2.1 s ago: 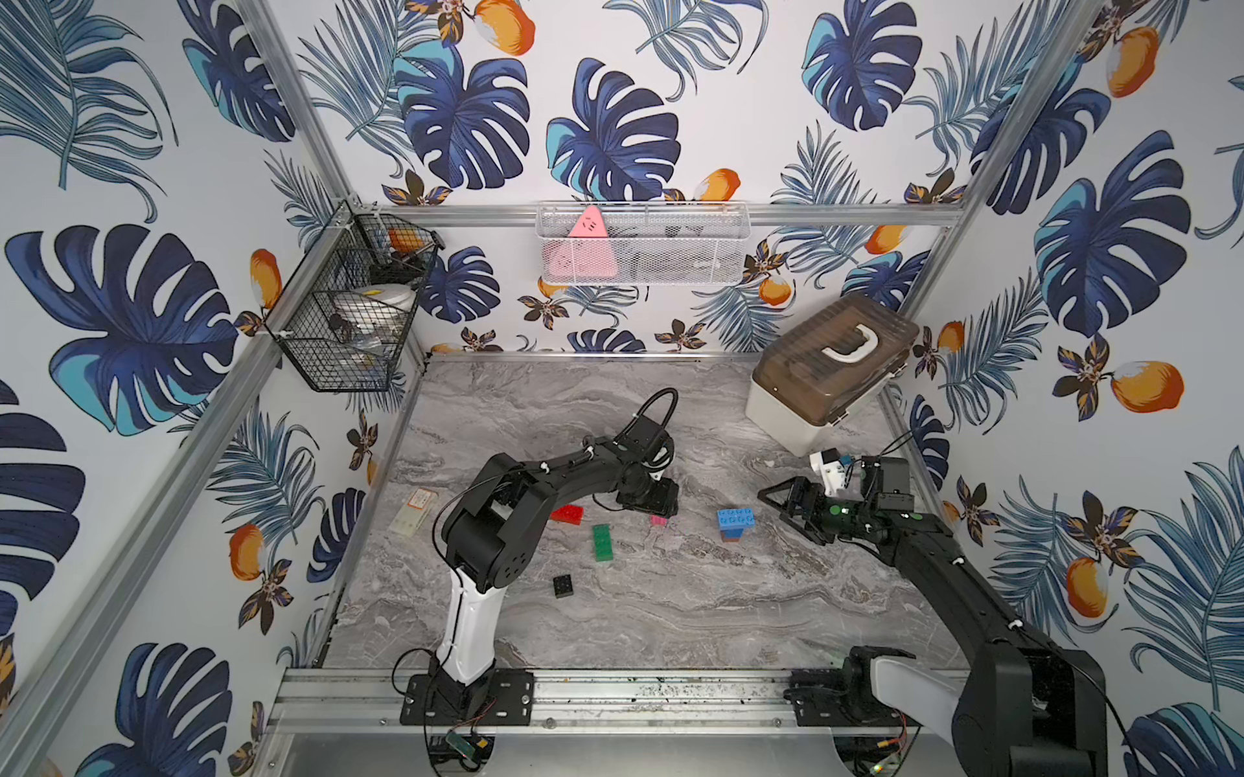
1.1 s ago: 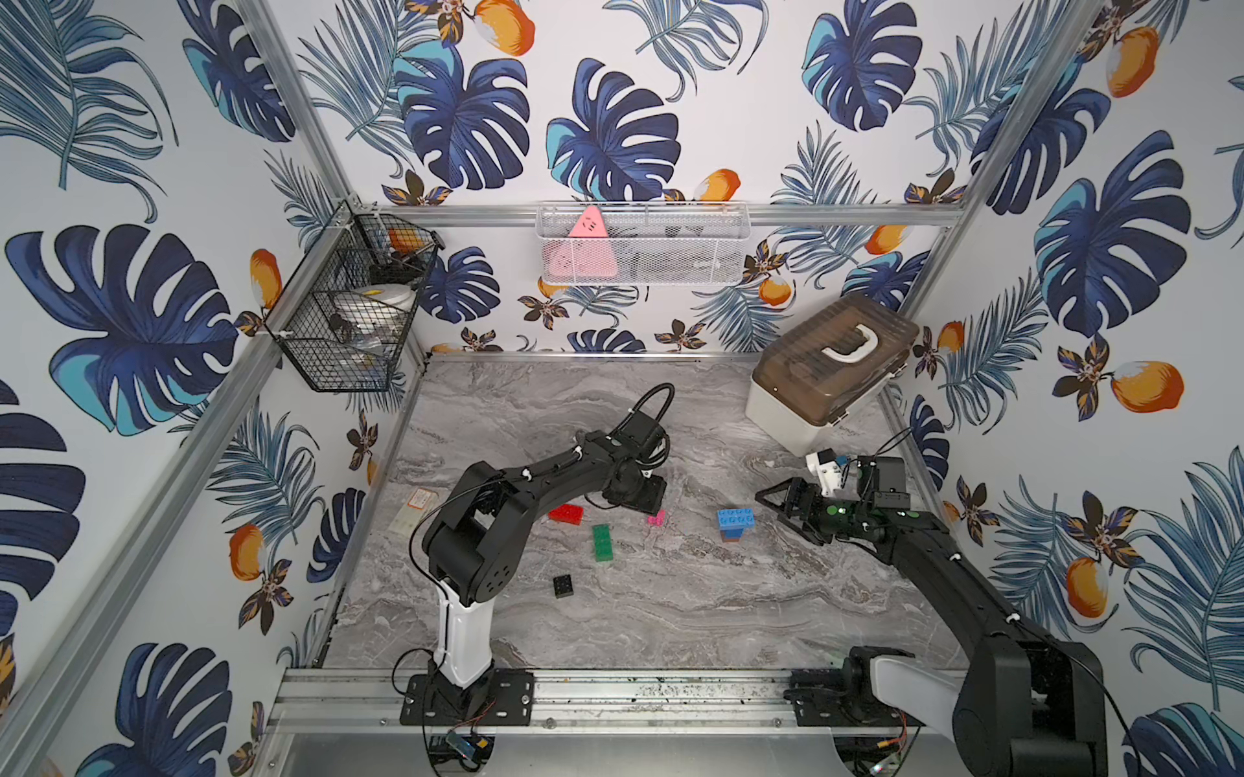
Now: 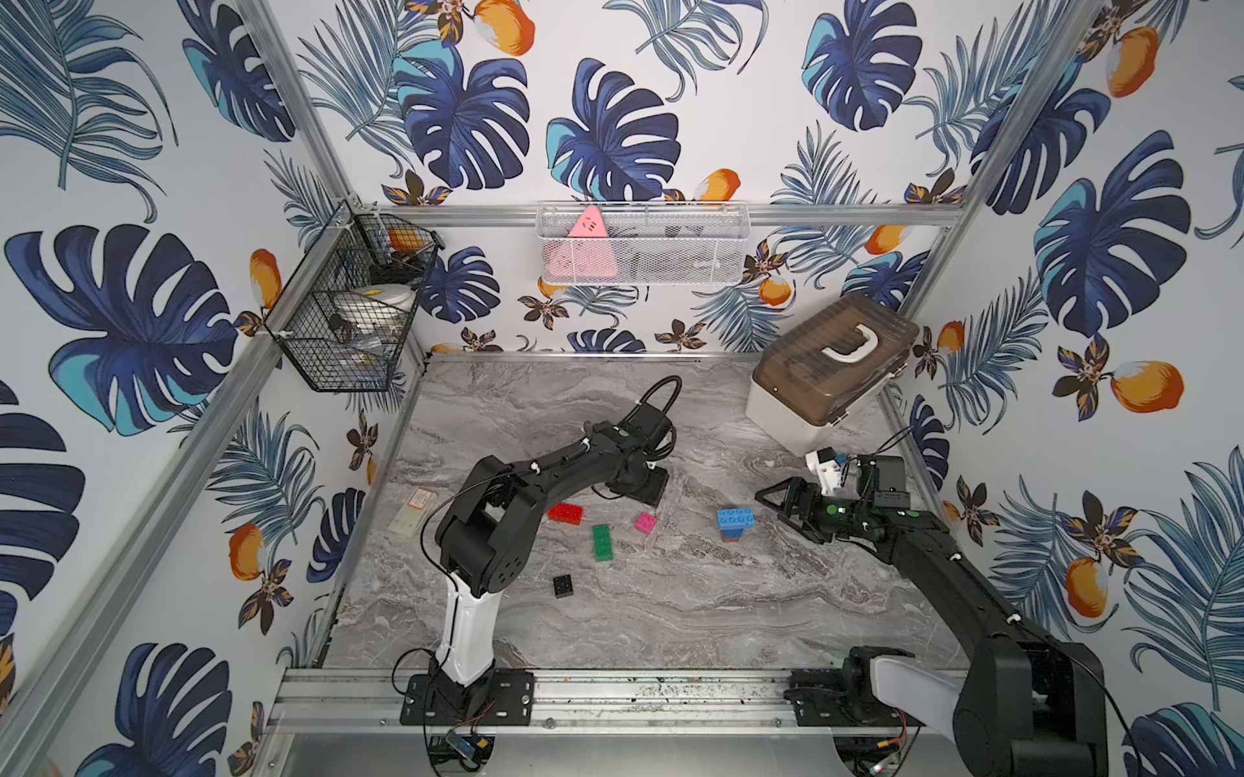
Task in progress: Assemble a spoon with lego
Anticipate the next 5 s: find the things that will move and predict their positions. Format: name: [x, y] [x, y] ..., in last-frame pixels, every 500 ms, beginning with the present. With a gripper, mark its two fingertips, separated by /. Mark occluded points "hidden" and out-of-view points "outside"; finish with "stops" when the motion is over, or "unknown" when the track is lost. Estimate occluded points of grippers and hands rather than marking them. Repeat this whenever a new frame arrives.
robot's left gripper: [635, 489]/[659, 497] [634, 517]/[657, 528] [635, 520]/[654, 530] [646, 508]/[660, 517] [678, 497]/[688, 510] [704, 510]/[709, 526] [708, 510]/[713, 527] stops
robot's right gripper: [757, 495]/[777, 515] [757, 495]/[778, 514] [757, 495]/[777, 514] [750, 503]/[765, 525] [747, 507]/[756, 530] [744, 511]/[749, 530] stops

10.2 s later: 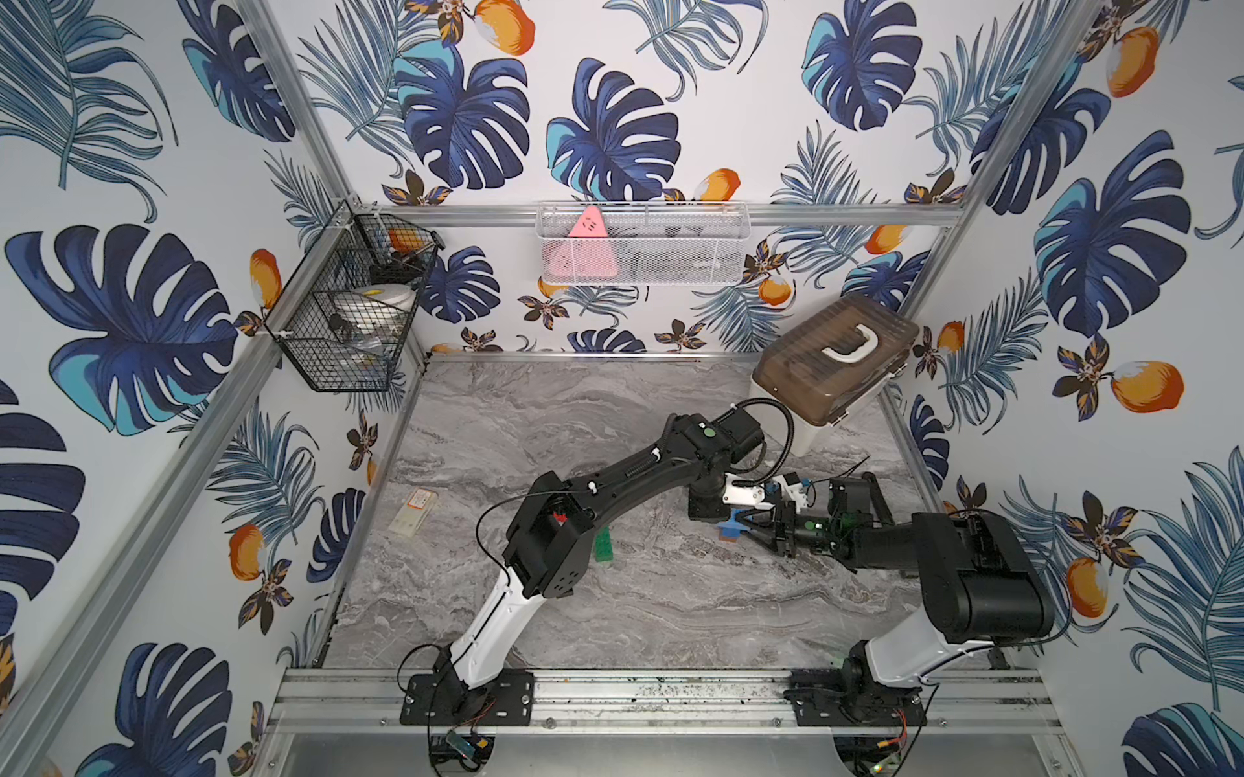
robot's left gripper: [714, 504]/[714, 521] [716, 503]/[716, 520] [713, 502]/[712, 519] [712, 499]/[709, 516] [712, 503]/[709, 519] [713, 504]/[710, 520] [712, 506]/[709, 522] [711, 506]/[709, 522] [710, 496]/[706, 525] [710, 490]/[705, 523] [715, 478]/[711, 512]

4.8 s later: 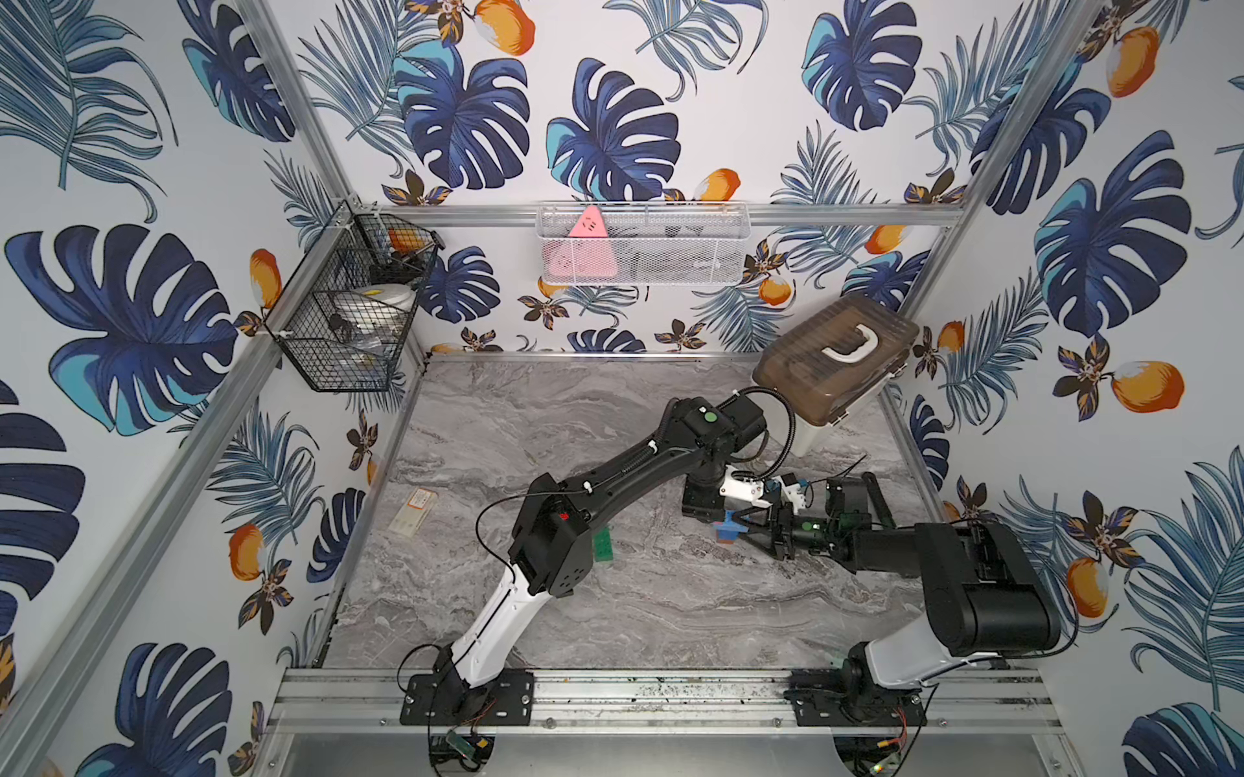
robot's left gripper: [711, 487]/[706, 520] [721, 476]/[717, 510] [722, 478]/[718, 512] [723, 473]/[719, 508] [727, 462]/[724, 500] [714, 436]/[717, 481] [659, 410]/[685, 456] [551, 420]/[598, 436] [493, 470]/[544, 465] [497, 476]/[546, 469] [501, 478]/[550, 470]
robot's right gripper: [733, 517]/[739, 534] [734, 516]/[739, 533] [733, 517]/[739, 534] [733, 518]/[738, 534] [734, 516]/[740, 532] [741, 513]/[754, 530] [759, 492]/[782, 506] [679, 479]/[712, 475] [602, 537]/[634, 523] [597, 548]/[627, 532] [602, 548]/[624, 534]

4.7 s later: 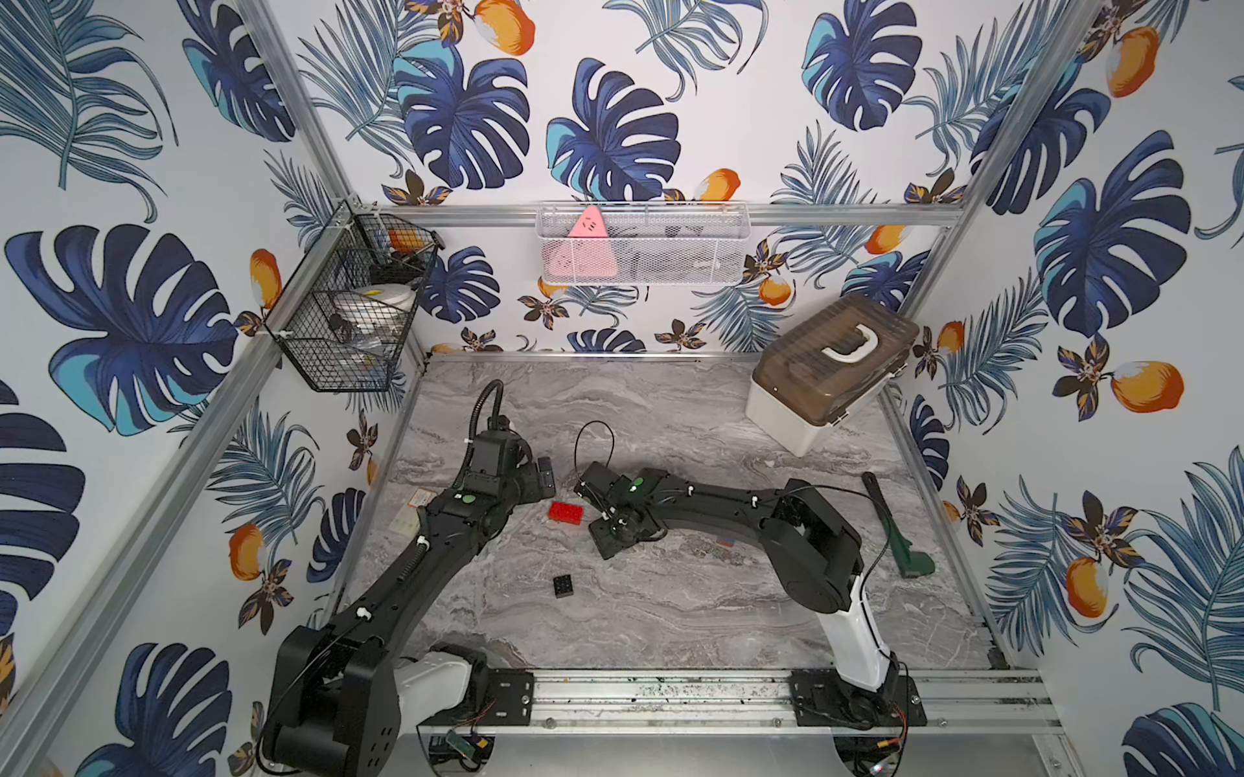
green lego brick: hidden hidden hidden hidden [669, 478] [732, 505] [744, 519] stops
robot's left gripper: [499, 477]/[548, 470] [501, 477]/[550, 470] [504, 478]/[553, 471] [513, 476]/[560, 472] [543, 476]/[590, 478] [596, 474]/[640, 482] [640, 497]/[681, 505] [661, 511]/[701, 516] stops
robot's right gripper: [602, 545]/[629, 531] [601, 546]/[623, 534] [601, 542]/[618, 532] [602, 533]/[616, 525] [655, 489]/[668, 479] [737, 514]/[748, 501] [756, 535]/[763, 519] [746, 531]/[752, 515] stops

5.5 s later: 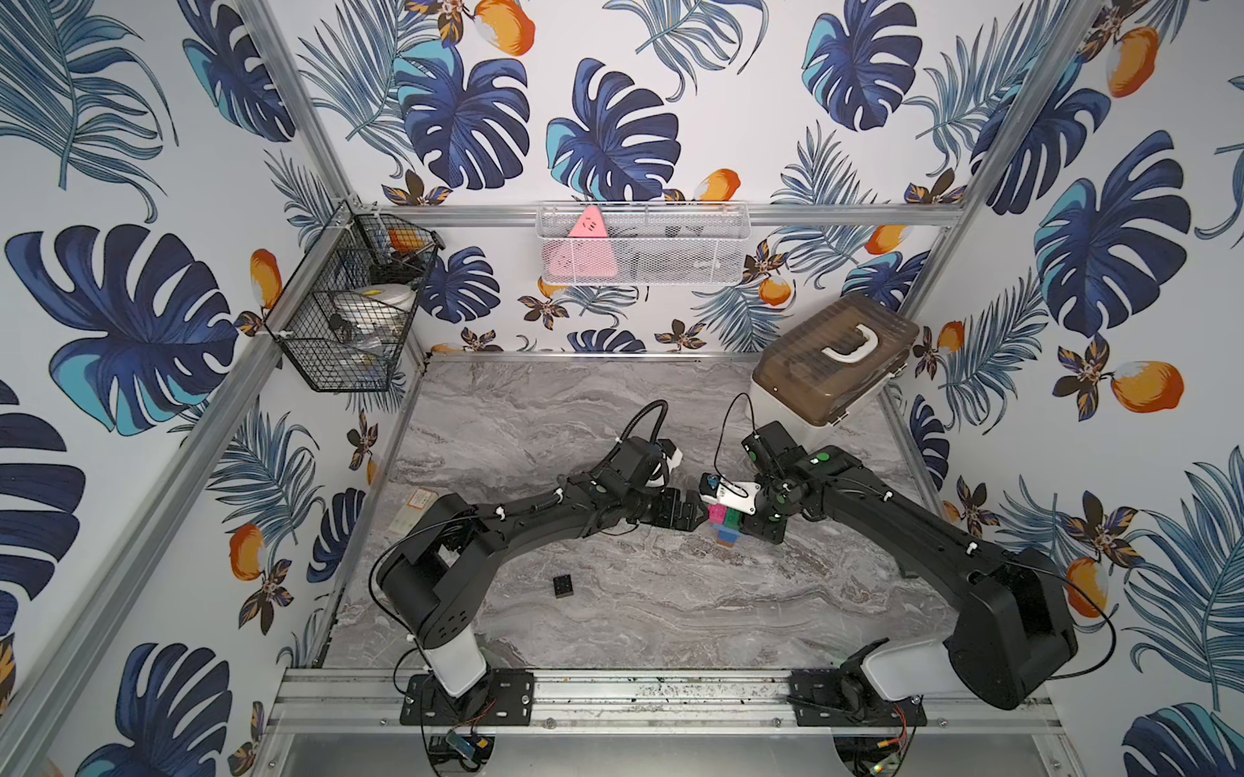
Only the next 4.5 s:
robot's right gripper: [743, 530]/[747, 514] [742, 529]/[746, 513] [741, 530]/[745, 514] [734, 527]/[738, 511] [735, 527]/[739, 512] [738, 532]/[743, 516] [740, 537]/[746, 515] [737, 537]/[746, 508] [737, 535]/[747, 504] [731, 517]/[743, 485]

